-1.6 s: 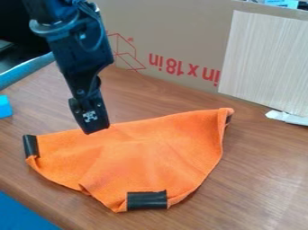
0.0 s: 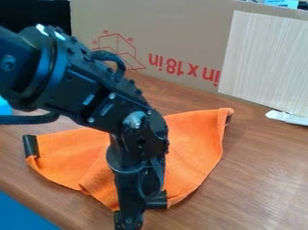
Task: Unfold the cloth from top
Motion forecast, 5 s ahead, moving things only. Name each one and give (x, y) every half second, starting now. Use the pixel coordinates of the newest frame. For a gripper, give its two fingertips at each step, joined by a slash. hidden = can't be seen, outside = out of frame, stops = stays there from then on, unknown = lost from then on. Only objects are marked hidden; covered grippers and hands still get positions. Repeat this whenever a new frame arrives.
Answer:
orange cloth with black tabs: (136, 156) (136, 157) (135, 156) (132, 153) (130, 146) (130, 137) (127, 130) (126, 130) (125, 133) stops
black robot gripper: (129, 228)/(131, 217) (138, 228)/(134, 207) (133, 221)/(132, 198) (129, 165)/(129, 153) (122, 122)/(122, 116) (113, 90)/(114, 85) (108, 70)/(110, 66) (108, 67)/(110, 64) (108, 78)/(110, 74) (110, 74)/(111, 70) (113, 76)/(111, 70)

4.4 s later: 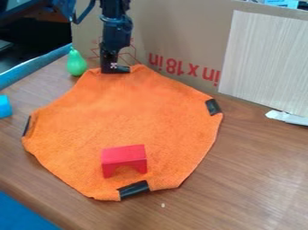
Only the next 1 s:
black robot gripper: (109, 73)/(111, 70) (112, 75)/(111, 70) (115, 77)/(112, 68)

